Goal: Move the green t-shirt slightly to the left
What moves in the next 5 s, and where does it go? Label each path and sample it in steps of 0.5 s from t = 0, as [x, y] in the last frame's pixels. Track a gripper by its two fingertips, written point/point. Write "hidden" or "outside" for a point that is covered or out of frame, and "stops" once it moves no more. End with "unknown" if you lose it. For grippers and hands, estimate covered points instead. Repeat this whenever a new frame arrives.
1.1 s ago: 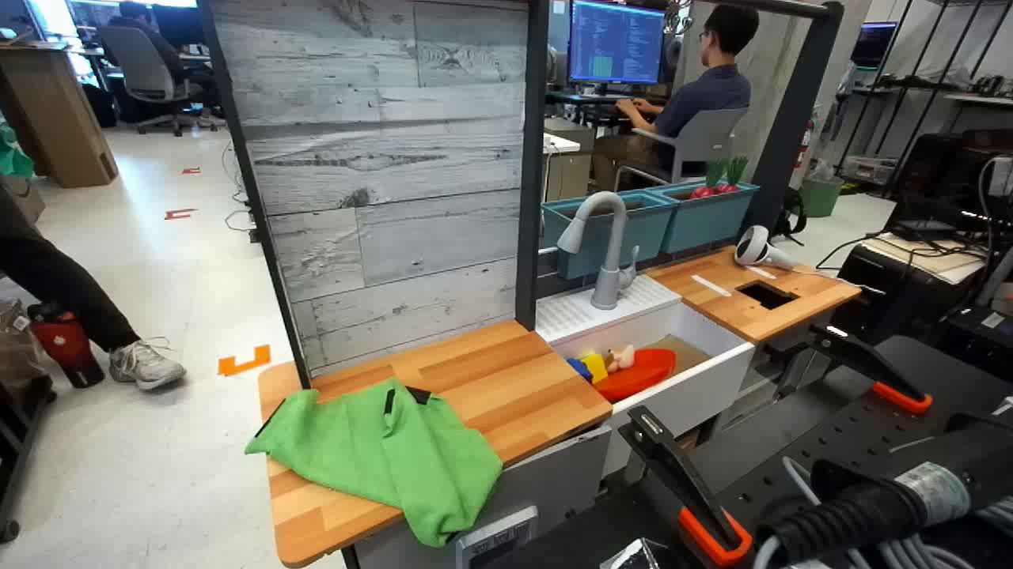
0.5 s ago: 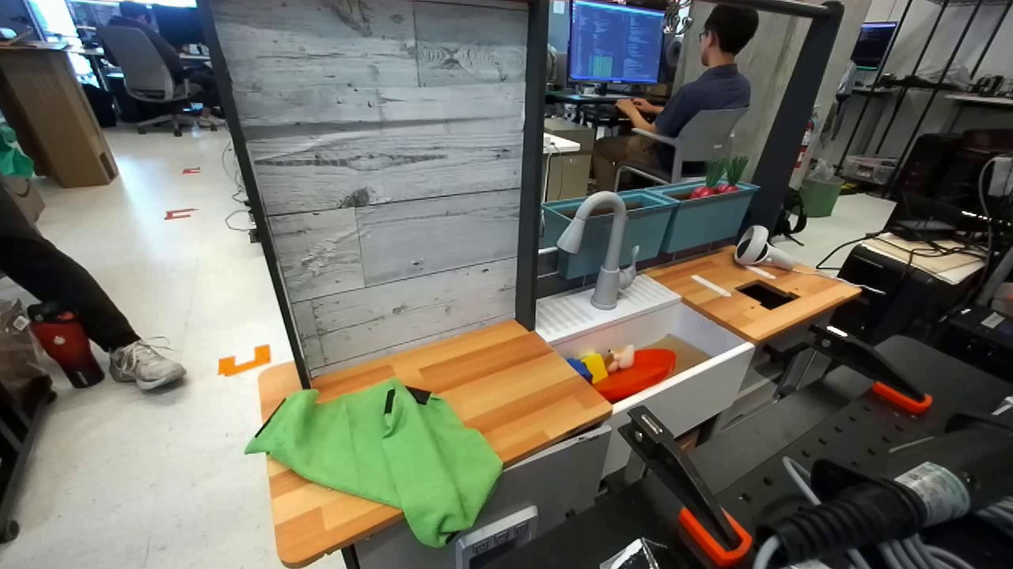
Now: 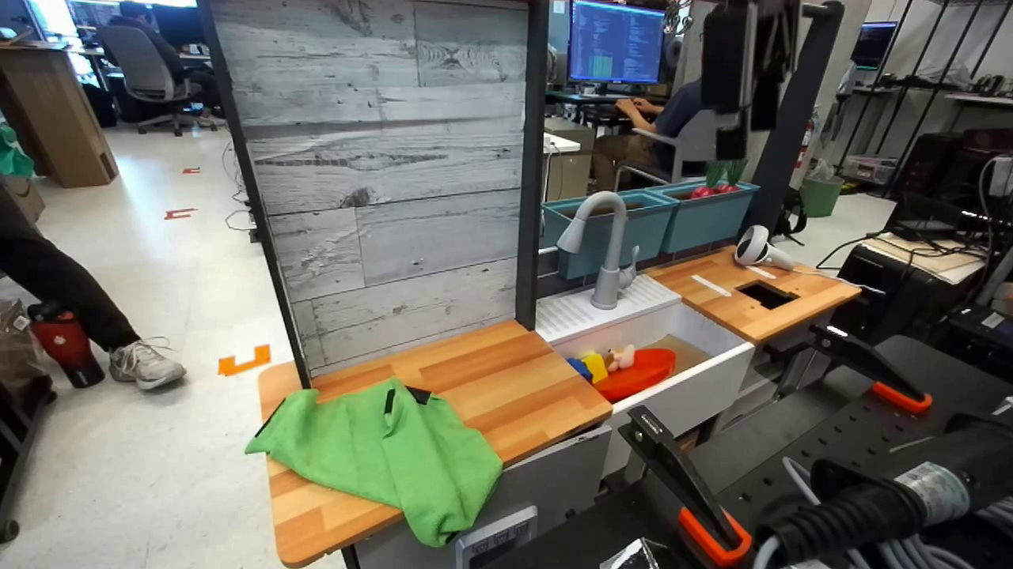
green t-shirt: [386, 454] [386, 454] [386, 454] [386, 454] [386, 454] [386, 454] [386, 454] [392, 445] [406, 425] [413, 417] [407, 424]
gripper: [764, 129]/[735, 157] [658, 259]/[629, 298] [629, 292]/[600, 332] [601, 300]/[565, 337] [533, 314]/[488, 346] [498, 364]/[454, 401] [469, 384]/[426, 424] [451, 397]/[429, 417] [443, 393]/[441, 394] [449, 377]/[448, 378] [433, 375]/[431, 376]

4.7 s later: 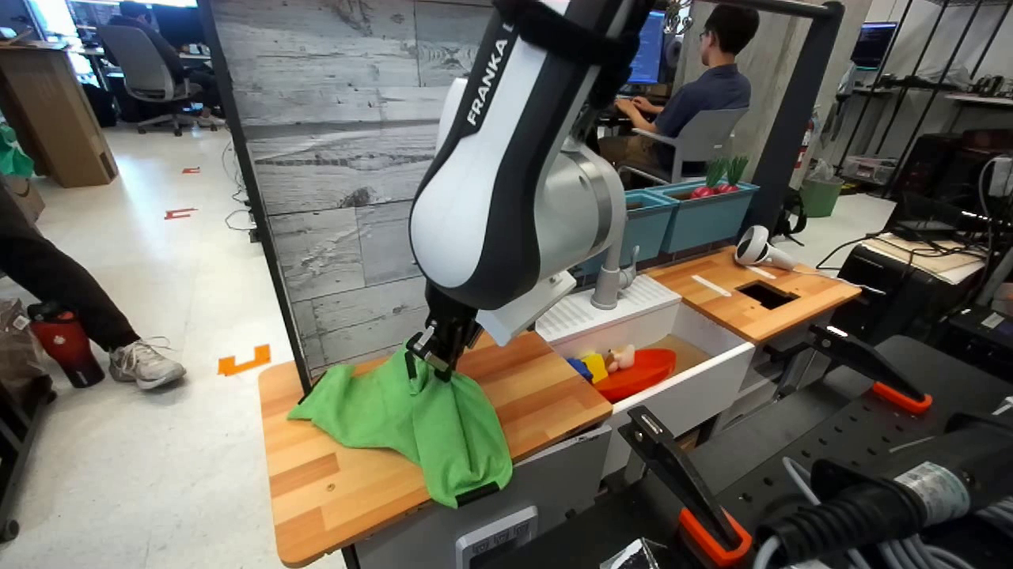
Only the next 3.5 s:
green t-shirt: [415, 417] [400, 430] [383, 438] [367, 421] [370, 430] stops
gripper: [445, 376]/[443, 377] [413, 374]/[411, 376] [373, 386]/[371, 388] [351, 363]/[349, 364] [357, 382]/[355, 384] [345, 392]/[343, 394] [355, 383]/[328, 409] [353, 376]/[305, 424]

